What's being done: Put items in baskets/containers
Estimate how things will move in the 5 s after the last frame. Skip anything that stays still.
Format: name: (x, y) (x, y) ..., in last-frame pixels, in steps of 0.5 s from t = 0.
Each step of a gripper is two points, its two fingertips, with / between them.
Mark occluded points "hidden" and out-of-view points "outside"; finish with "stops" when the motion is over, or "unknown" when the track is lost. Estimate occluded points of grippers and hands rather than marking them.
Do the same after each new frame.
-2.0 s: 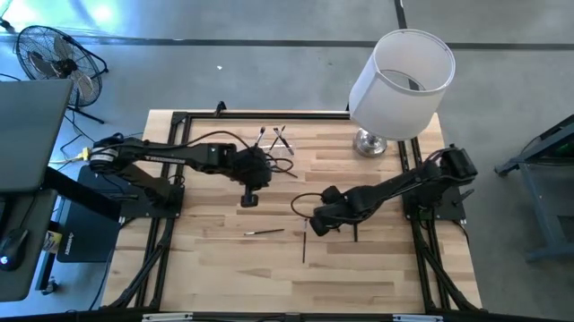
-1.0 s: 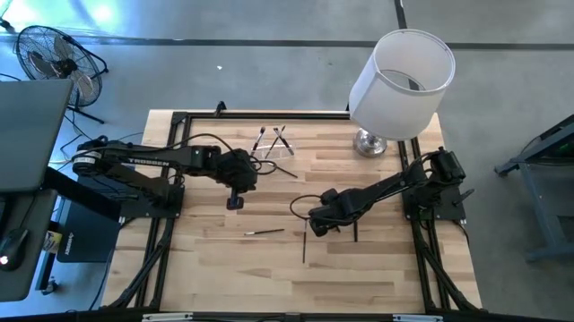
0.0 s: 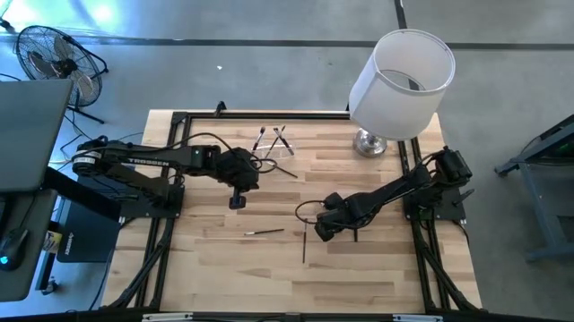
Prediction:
slim black makeup brush: (331, 217) (322, 211) (313, 208) (301, 201) (289, 189) (281, 180) (280, 176) (279, 173) (279, 170) (276, 159) (269, 142)
robot's left gripper: (259, 188)/(259, 188) (259, 188)/(259, 188) (265, 195)/(265, 195) (265, 190)/(265, 190) (272, 184)/(271, 189) (280, 177)/(278, 183) (282, 167)/(282, 173) (282, 167)/(282, 168) (282, 167)/(282, 167) (280, 158)/(280, 159) (270, 136)/(271, 137)
robot's right gripper: (333, 219)/(334, 219) (324, 214)/(324, 214) (320, 213)/(320, 213) (305, 208)/(305, 208) (291, 198)/(291, 198) (282, 185)/(282, 185) (281, 182)/(281, 182) (281, 180)/(281, 179) (281, 185)/(284, 181) (320, 187)/(324, 183) (327, 185)/(327, 185)

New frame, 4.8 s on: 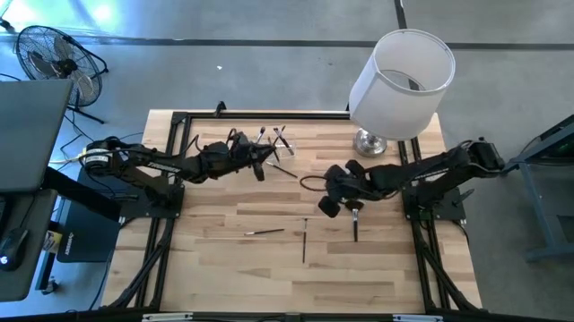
slim black makeup brush: (274, 149) (266, 135) (273, 138) (274, 142) stops
robot's left gripper: (276, 146)/(276, 147) (267, 130)/(268, 131) (275, 131)/(276, 131) (275, 133)/(277, 136) (275, 120)/(278, 123) (270, 143)/(270, 144) (247, 183)/(248, 183) (231, 187)/(231, 188) (231, 191)/(231, 191) stops
robot's right gripper: (326, 186)/(327, 185) (326, 191)/(326, 191) (332, 190)/(332, 190) (332, 189)/(332, 188) (332, 188)/(332, 188) (333, 182)/(333, 182) (326, 173)/(326, 173) (331, 180)/(331, 180) (350, 216)/(351, 215) (353, 228)/(360, 228) (355, 228)/(357, 228)

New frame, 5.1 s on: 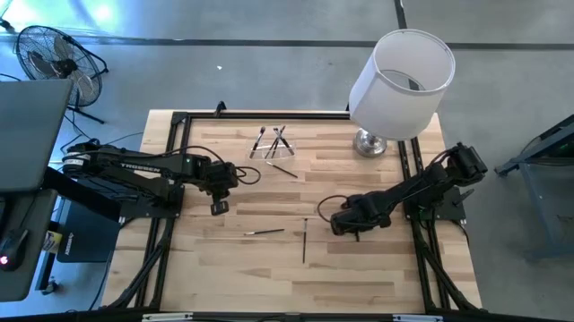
large fan makeup brush: (353, 220) (340, 214) (313, 191) (291, 162) (284, 135) (288, 125) (284, 128) (283, 130) (283, 138) stops
robot's left gripper: (230, 195)/(230, 195) (230, 194)/(230, 194) (232, 194)/(232, 194) (225, 181)/(225, 181) (222, 172)/(222, 172) stops
robot's right gripper: (355, 228)/(356, 228) (343, 226)/(345, 225) (312, 204)/(313, 203) (291, 173)/(292, 172) (282, 145)/(283, 144) (288, 131)/(289, 130) (284, 137)/(285, 135) (283, 140)/(284, 137) (283, 141)/(285, 139) (283, 142)/(286, 139) (293, 144)/(295, 140)

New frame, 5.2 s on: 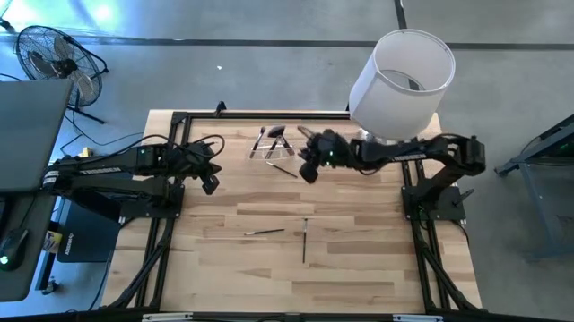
small silver-tipped makeup brush: (264, 232) (264, 232) (264, 232) (264, 232) (264, 232) (264, 232) (264, 232) (264, 232) (264, 232) (264, 229) (274, 224)
robot's left gripper: (221, 168)/(221, 168) (231, 170)/(231, 170) (242, 187)/(242, 187) (246, 216)/(246, 216) (244, 233)/(244, 235) (245, 228)/(246, 234) (246, 233)/(247, 239) (245, 232)/(245, 237) (245, 236)/(245, 236) (248, 236)/(248, 236) (253, 236)/(253, 236)
robot's right gripper: (298, 155)/(300, 152) (319, 194)/(319, 194) (341, 200)/(341, 200) (339, 199)/(339, 198) (333, 199)/(333, 199) (330, 202)/(330, 202) (330, 202)/(330, 202) (329, 204)/(329, 203) (328, 204)/(328, 204) (326, 204)/(326, 204) (325, 209)/(325, 209)

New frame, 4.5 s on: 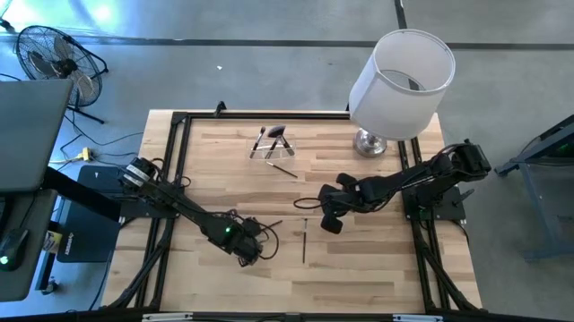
small silver-tipped makeup brush: (264, 229) (274, 224) (285, 218) (289, 218) (291, 218) (293, 216) (294, 216) (298, 211) (309, 208) (279, 188) (254, 157)
robot's left gripper: (248, 236)/(248, 236) (253, 236)/(253, 236) (268, 234)/(268, 234) (287, 225)/(287, 225) (288, 224)/(288, 224) (289, 225)/(289, 225) (291, 224)/(291, 224) (291, 223)/(292, 225) (266, 196)/(269, 199) (230, 182)/(230, 182) (225, 190)/(225, 190)
robot's right gripper: (326, 204)/(326, 204) (324, 210)/(324, 210) (309, 217)/(308, 212) (307, 216)/(304, 211) (300, 213)/(298, 207) (303, 205)/(301, 203) (304, 205)/(304, 205) (306, 205)/(306, 204) (310, 207)/(310, 207) (278, 191)/(278, 191) (245, 159)/(246, 159)

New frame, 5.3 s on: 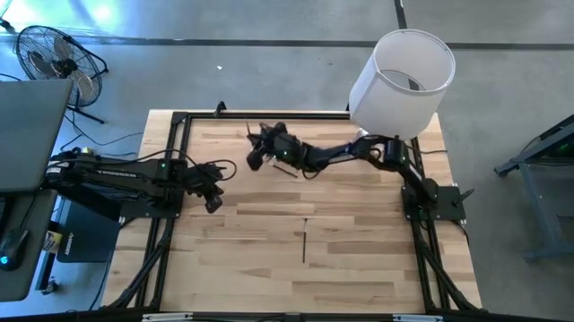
small silver-tipped makeup brush: (249, 133) (251, 131) (251, 139) (251, 145) stops
robot's left gripper: (223, 192)/(223, 192) (223, 192)/(223, 192) (223, 191)/(223, 191) (224, 190)/(224, 190) (241, 181)/(241, 181) (265, 188)/(265, 188) (291, 196)/(291, 196) (312, 198)/(317, 202) (313, 207)/(319, 210) (305, 216)/(311, 219) (302, 219)/(308, 222)
robot's right gripper: (249, 135)/(249, 135) (253, 134)/(253, 133) (252, 135)/(254, 133) (248, 140)/(248, 139) (280, 168)/(280, 167) (324, 192)/(324, 192) (338, 201)/(338, 201) (340, 205)/(340, 205) stops

